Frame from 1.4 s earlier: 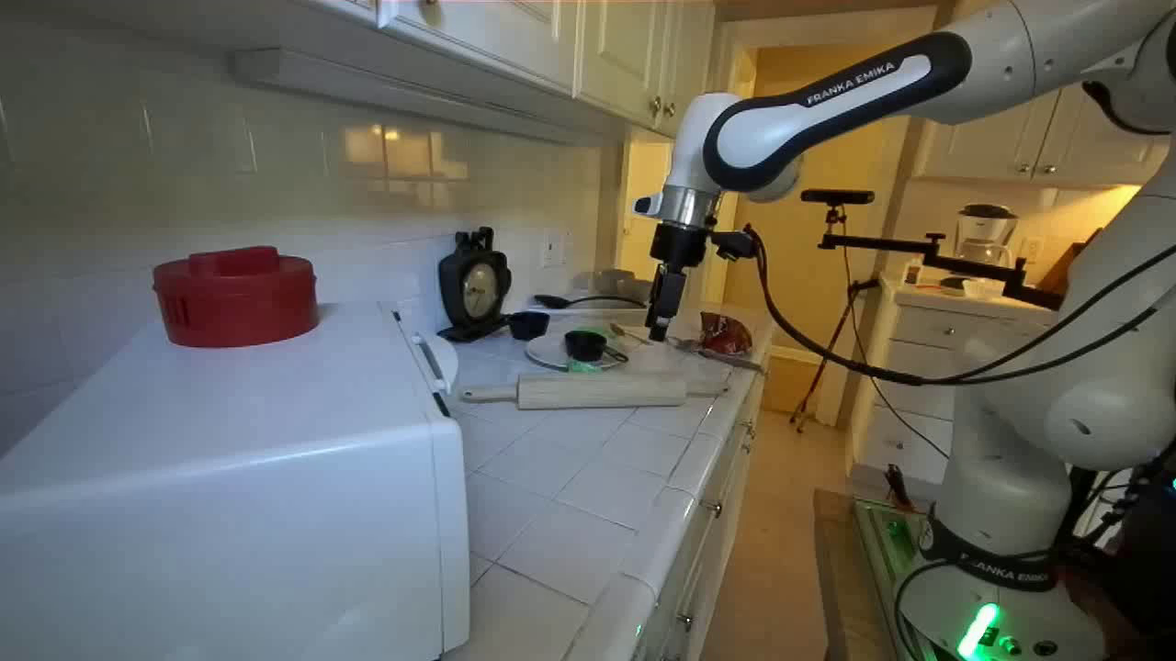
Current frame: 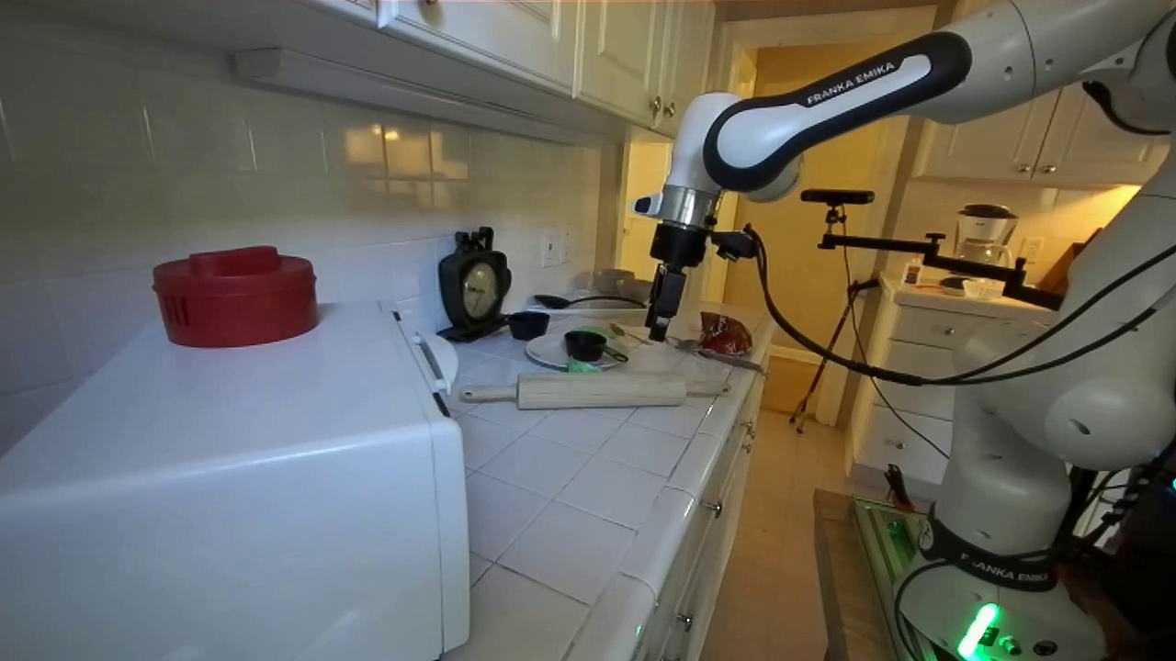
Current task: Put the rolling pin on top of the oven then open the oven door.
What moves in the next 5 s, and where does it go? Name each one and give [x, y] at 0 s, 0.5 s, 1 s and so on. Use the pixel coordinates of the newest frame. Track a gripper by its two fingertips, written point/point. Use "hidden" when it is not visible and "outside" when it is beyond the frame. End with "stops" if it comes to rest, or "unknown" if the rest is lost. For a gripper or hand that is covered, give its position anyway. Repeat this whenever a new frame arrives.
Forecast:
gripper: [652, 327]/[655, 340] [631, 310]/[638, 332] [622, 336]/[630, 363] [625, 358]/[635, 386] [625, 377]/[631, 396] [623, 377]/[630, 397] [621, 353]/[629, 374] [628, 347]/[636, 369] [646, 367]/[653, 388] [652, 384]/[659, 405] [647, 383]/[652, 403]

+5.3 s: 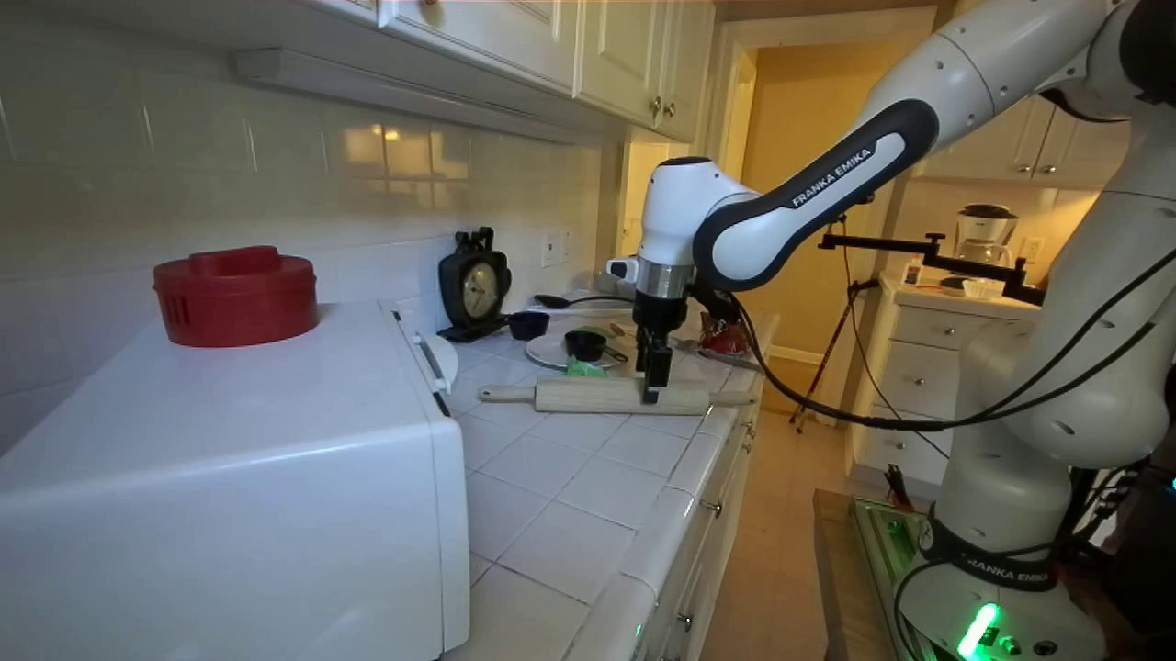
wooden rolling pin: [619, 397] [619, 397] [619, 397] [619, 397] [619, 397] [619, 396] [618, 385] [624, 367] [636, 354] [630, 357] [600, 345]
gripper: [641, 371]/[648, 399] [631, 372]/[637, 402] [620, 391]/[625, 422] [607, 387]/[612, 419] [611, 383]/[613, 413] [611, 393]/[612, 413] [608, 387]/[610, 408] [611, 365]/[618, 387] [624, 352]/[640, 374] [619, 359]/[637, 381] [591, 344]/[619, 368]

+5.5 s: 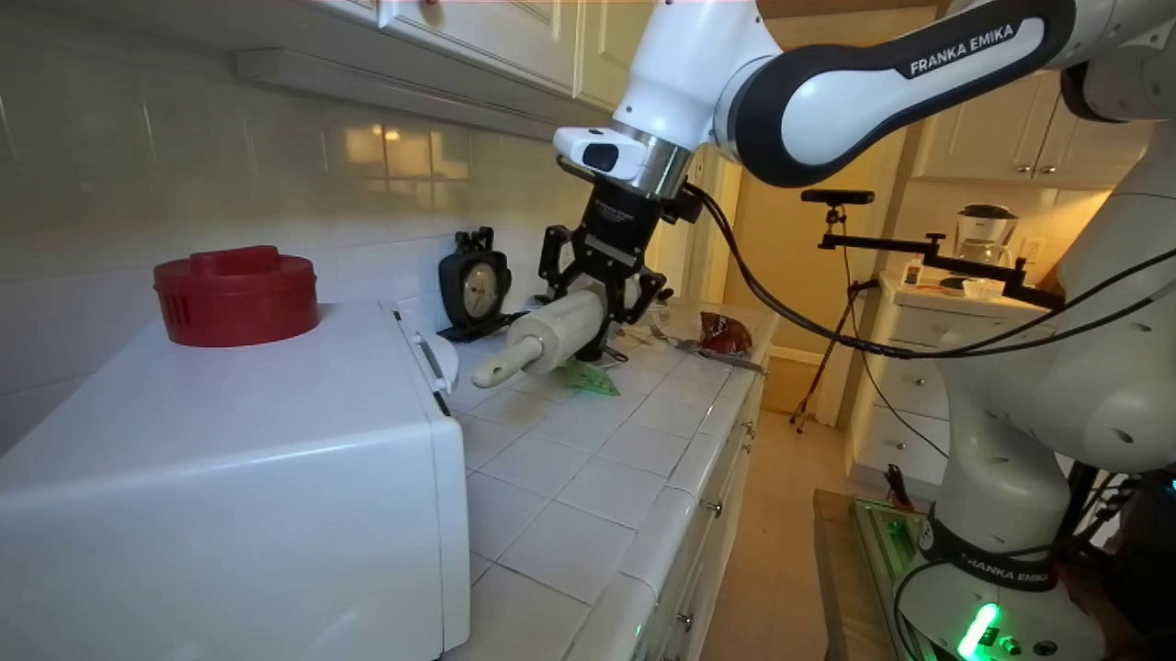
wooden rolling pin: [562, 329] [581, 322] [581, 336] [547, 359] [511, 342] [437, 343] [434, 340] [404, 325] [374, 311] [351, 317] [334, 325]
gripper: [553, 318]/[594, 341] [554, 308]/[602, 325] [551, 319]/[599, 336] [513, 338]/[564, 357] [467, 315]/[521, 341] [400, 308]/[456, 342] [396, 311]/[453, 345] [380, 299]/[438, 337] [347, 268]/[408, 311] [320, 299]/[384, 336] [308, 286]/[379, 322]

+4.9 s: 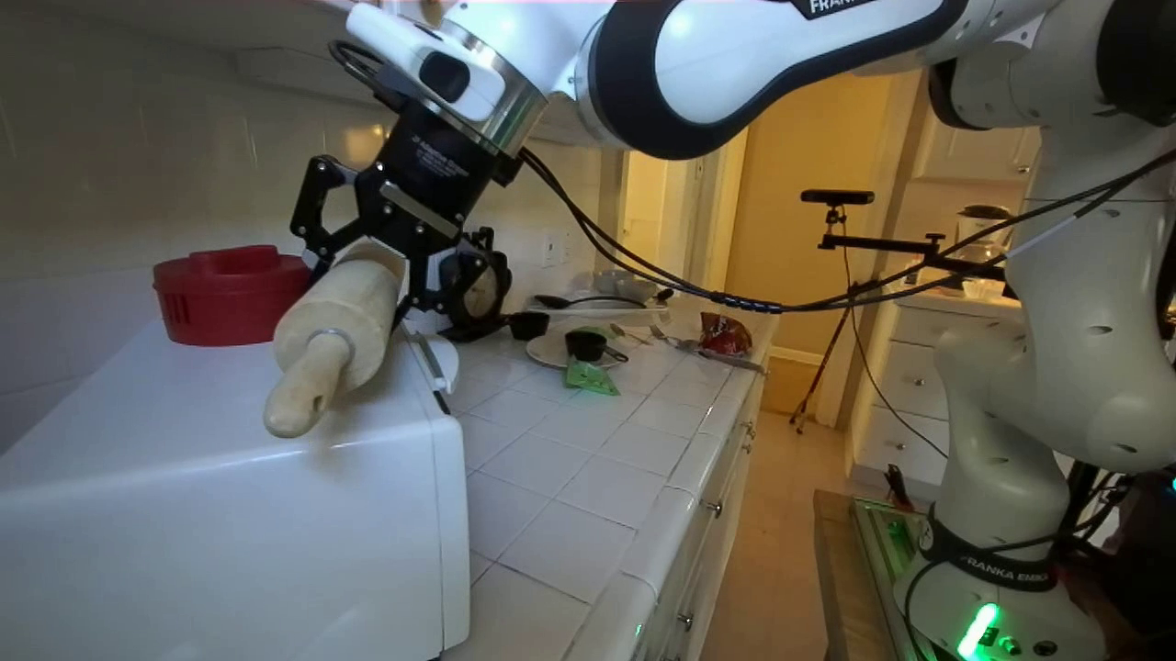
wooden rolling pin: [338, 332] [323, 305] [300, 323] [287, 337] [286, 343] [277, 354] [271, 352] [290, 349] [338, 346] [388, 348] [394, 352]
gripper: [311, 297]/[380, 332] [301, 272]/[372, 309] [282, 301]/[353, 335] [287, 309]/[356, 341] [294, 309]/[361, 341] [280, 283]/[360, 323] [278, 272]/[349, 310] [302, 261]/[368, 299] [360, 237]/[413, 278] [413, 287]/[490, 333] [371, 311]/[436, 342]

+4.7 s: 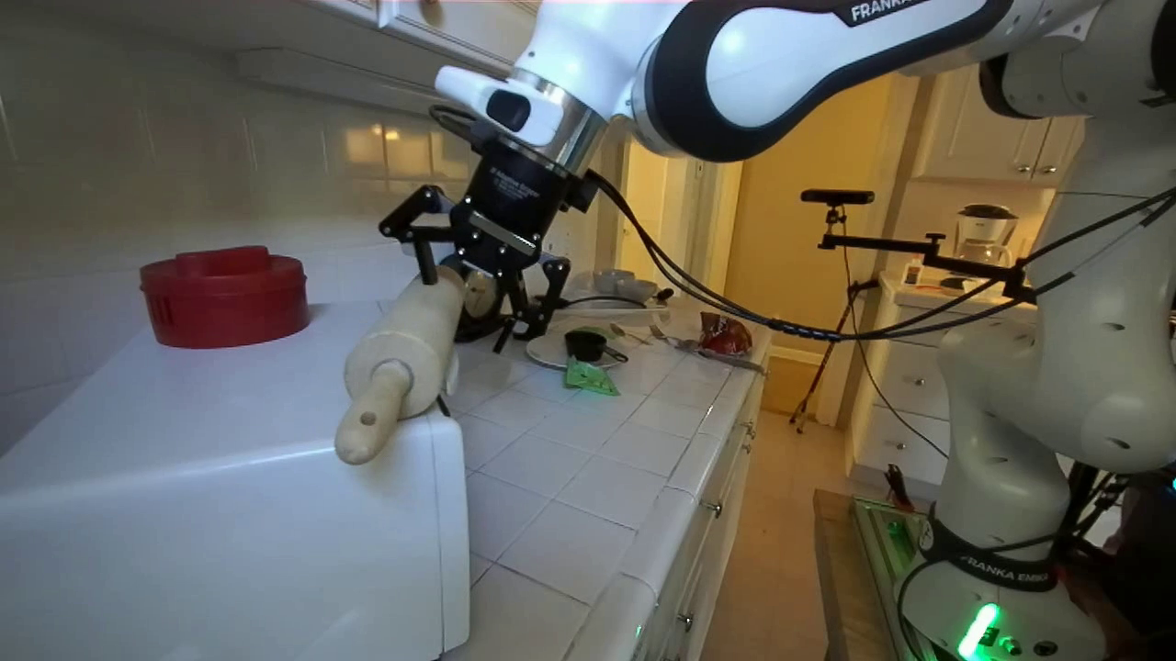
wooden rolling pin: [404, 349] [389, 353] [364, 357] [314, 357] [274, 356] [267, 356] [259, 356] [239, 357] [223, 358] [229, 357] [234, 356]
gripper: [408, 303]/[492, 346] [364, 314]/[427, 342] [355, 312]/[418, 341] [317, 307]/[380, 337] [284, 307]/[349, 338] [285, 307]/[350, 338] [289, 307]/[353, 338] [277, 293]/[349, 328] [267, 282]/[339, 319] [258, 273]/[342, 317] [253, 274]/[338, 318]

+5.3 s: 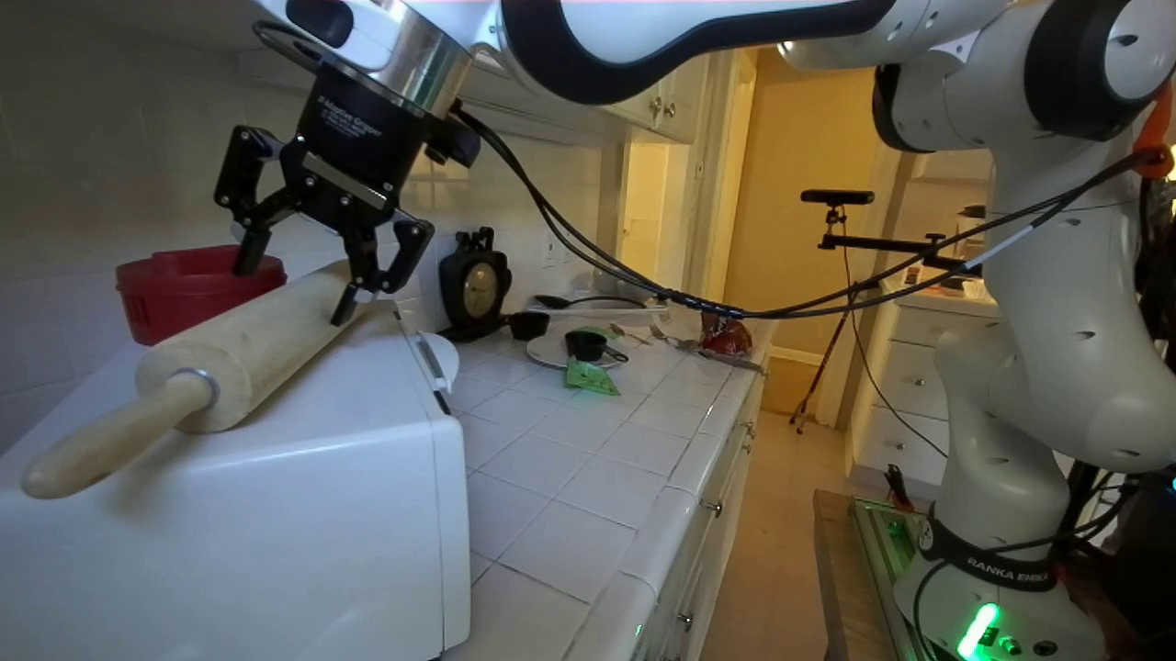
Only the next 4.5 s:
gripper: [247, 271]/[336, 317] [241, 256]/[329, 304] [258, 227]/[343, 283] [341, 175]/[405, 242] [462, 187]/[503, 242] [519, 249]/[556, 293] [520, 315]/[566, 356] [492, 331]/[549, 371] [472, 307]/[540, 352] [446, 311]/[522, 357]

